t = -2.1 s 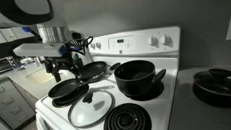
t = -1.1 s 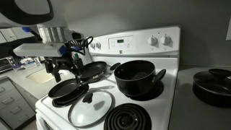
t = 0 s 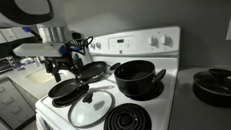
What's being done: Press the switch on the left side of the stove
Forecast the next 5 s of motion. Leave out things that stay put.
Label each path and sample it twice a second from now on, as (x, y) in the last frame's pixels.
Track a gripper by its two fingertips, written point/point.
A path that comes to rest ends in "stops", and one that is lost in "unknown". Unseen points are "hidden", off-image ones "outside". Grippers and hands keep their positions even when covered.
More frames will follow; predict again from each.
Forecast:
black robot gripper: (58, 81)/(79, 78) (58, 81)/(79, 78) (58, 81)/(79, 78) (58, 81)/(79, 78) (58, 81)/(79, 78) (58, 81)/(79, 78) (58, 81)/(79, 78) (58, 81)/(79, 78) (58, 81)/(79, 78) (59, 81)/(79, 77) (66, 77)/(85, 73)

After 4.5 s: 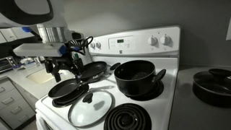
black robot gripper: (58, 81)/(79, 78) (65, 77)/(85, 74) (72, 73)/(91, 70) (73, 68)/(91, 64) (74, 63)/(90, 59) (76, 61)/(90, 57) (77, 60)/(90, 56) (78, 57)/(90, 53) (78, 54)/(90, 49) (80, 50)/(90, 45) (81, 47)/(90, 43)

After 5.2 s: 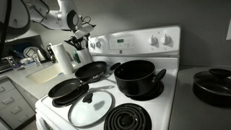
black robot gripper: (82, 47)/(91, 42) (84, 46)/(92, 42) (86, 45)/(94, 41) (88, 44)/(96, 41) (89, 43)/(98, 41) stops

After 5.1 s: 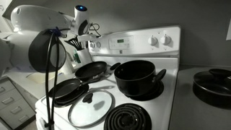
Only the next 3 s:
black robot gripper: (90, 42)/(99, 40) (90, 43)/(98, 41) (90, 44)/(98, 42) (84, 45)/(94, 43) (75, 47)/(87, 44) (71, 48)/(84, 44) (71, 49)/(82, 44)

